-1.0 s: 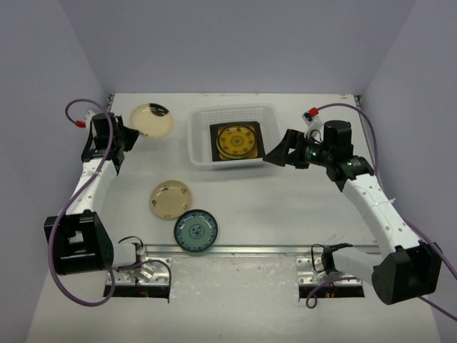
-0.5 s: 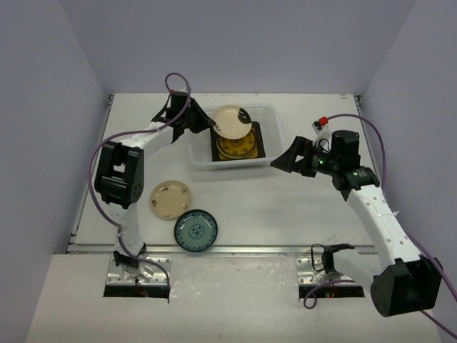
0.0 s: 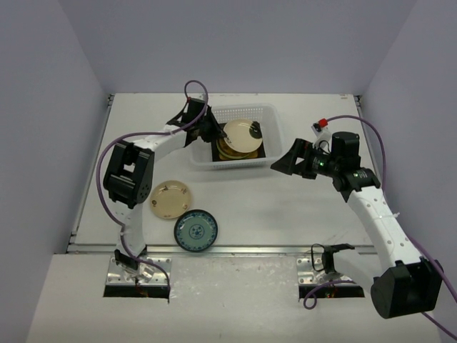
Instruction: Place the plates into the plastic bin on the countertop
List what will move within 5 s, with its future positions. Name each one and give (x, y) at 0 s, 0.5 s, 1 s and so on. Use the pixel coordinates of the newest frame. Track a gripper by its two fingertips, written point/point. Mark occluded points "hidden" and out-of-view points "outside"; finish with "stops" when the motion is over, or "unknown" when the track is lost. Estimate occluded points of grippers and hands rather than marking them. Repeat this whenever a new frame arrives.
blue-green patterned plate: (196, 230) (196, 230) (196, 230) (196, 230) (198, 230) (216, 191) (246, 133) (238, 137) stops
robot's left gripper: (226, 134)/(226, 134) (217, 132)/(223, 130) (202, 127)/(223, 119) (143, 138)/(168, 128) (138, 166)/(163, 160) (134, 166)/(161, 159) (138, 167)/(163, 161) (138, 167)/(164, 161) (131, 170)/(156, 161) (112, 171)/(138, 157) (118, 170)/(143, 158)
robot's right gripper: (272, 166)/(288, 169) (272, 167)/(287, 170) (245, 189)/(257, 189) (206, 216)/(215, 214) (211, 218)/(211, 218) (227, 196)/(227, 196) (266, 117)/(266, 117) (255, 123)/(261, 125) (239, 132)/(257, 131) (190, 202)/(206, 202) (183, 194)/(191, 197)

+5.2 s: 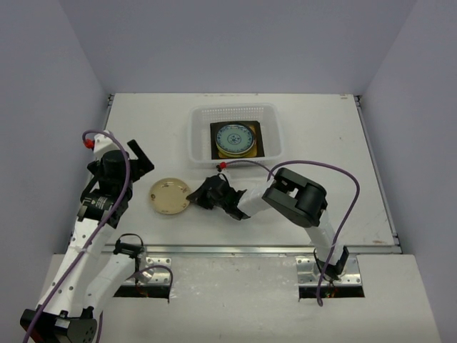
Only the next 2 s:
beige floral plate: (170, 196) (190, 190) (229, 133) (234, 136) (234, 136)
robot's left gripper: (119, 170)/(144, 158) (119, 170)/(145, 158) (120, 169)/(146, 157) (123, 168)/(148, 157) (134, 159)/(160, 152)
robot's right gripper: (189, 198)/(189, 198) (198, 192)/(198, 192) (258, 131)/(258, 131) (246, 125)/(261, 137) (284, 129)/(309, 132)

